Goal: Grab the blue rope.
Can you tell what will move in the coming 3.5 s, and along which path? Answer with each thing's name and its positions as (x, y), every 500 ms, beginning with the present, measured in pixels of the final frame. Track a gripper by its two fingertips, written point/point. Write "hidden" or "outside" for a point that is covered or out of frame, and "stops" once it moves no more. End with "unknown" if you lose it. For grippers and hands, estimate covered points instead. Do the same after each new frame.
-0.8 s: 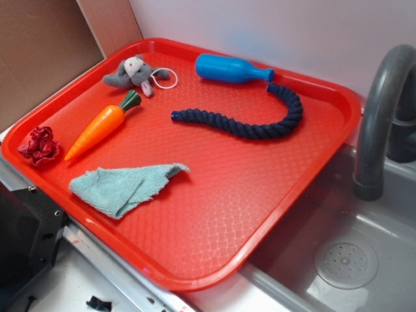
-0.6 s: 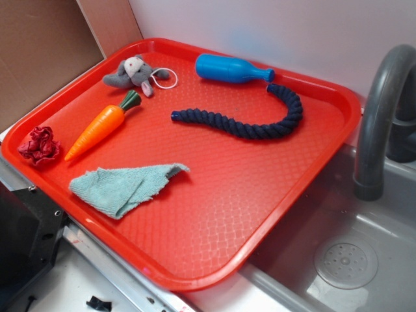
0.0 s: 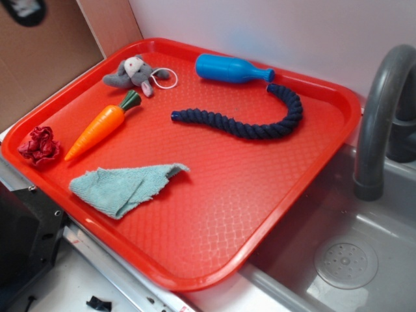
dark blue rope: (251, 123) (251, 123) (251, 123) (251, 123) (251, 123) (227, 104) (203, 85) (184, 70)
robot's right gripper: (22, 3)/(39, 16) (155, 18)/(154, 41) (228, 56)/(216, 85) (245, 88)/(232, 120) (247, 123)/(234, 156) (248, 131)/(241, 151) (236, 125)/(233, 140) (170, 47)/(178, 55)

